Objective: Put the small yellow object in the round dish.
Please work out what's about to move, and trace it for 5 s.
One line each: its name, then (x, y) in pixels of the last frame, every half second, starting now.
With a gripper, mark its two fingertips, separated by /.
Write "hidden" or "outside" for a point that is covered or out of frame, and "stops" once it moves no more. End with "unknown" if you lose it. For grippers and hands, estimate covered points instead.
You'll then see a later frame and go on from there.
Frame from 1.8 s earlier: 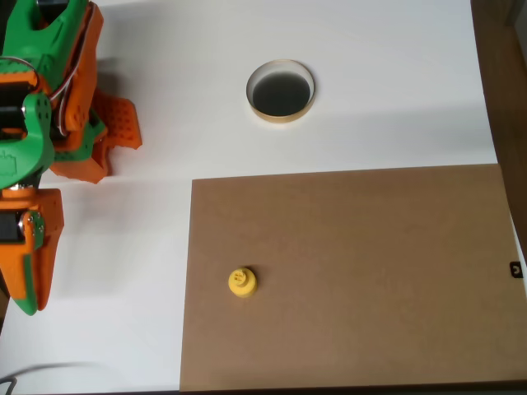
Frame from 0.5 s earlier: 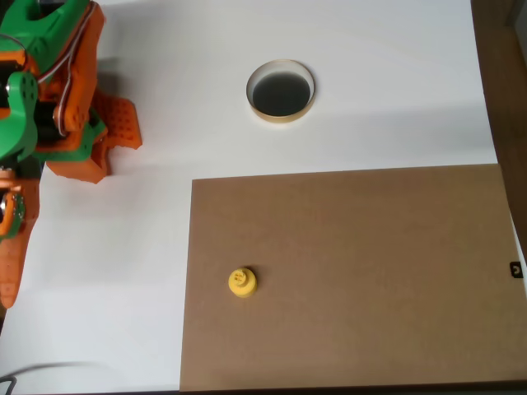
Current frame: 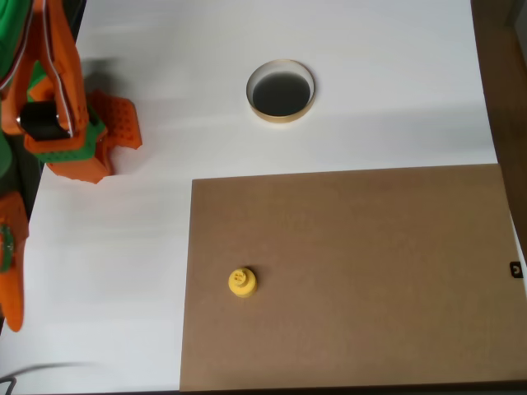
small yellow peg: (242, 282) (242, 282) (242, 282) (242, 282) (242, 282) (242, 282) (242, 282) (242, 282) hidden (251, 260) (263, 228)
gripper: (13, 338)/outside (78, 331)/(72, 366) (114, 338)/(120, 383) (168, 312)/(191, 351) (200, 286)/(232, 321) (214, 272)/(247, 305) (226, 264)/(256, 293) (233, 269)/(261, 296) (233, 274)/(245, 286) (235, 264)/(249, 276) (257, 223)/(273, 230)

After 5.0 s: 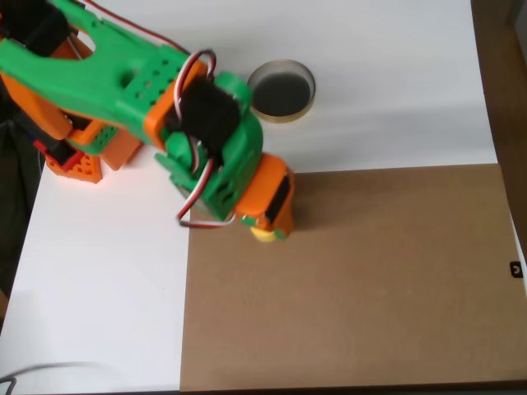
small yellow peg: (263, 228) (287, 169) (283, 105) (281, 68) (277, 67) (273, 73) (282, 84) (287, 86) stops
gripper: (257, 223)/(273, 230) (278, 174)/(296, 176) (272, 106)/(288, 102) (271, 75)/(285, 68) (267, 79)/(281, 73) (264, 86)/(278, 79) (263, 85)/(280, 77) (259, 90)/(290, 74) (260, 116)/(296, 95) (238, 228)/(281, 223) (180, 298)/(215, 314)

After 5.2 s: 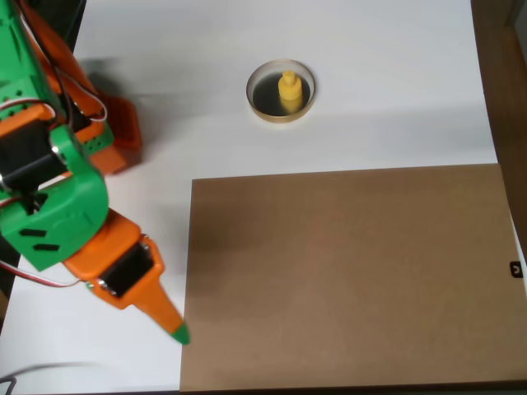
gripper: (152, 317)/(179, 342) (71, 340)/(70, 378) (66, 331)/(51, 369) (75, 312)/(56, 343) (64, 302)/(51, 315) (66, 298)/(66, 298) (50, 308)/(50, 308) (44, 313)/(44, 313) stops

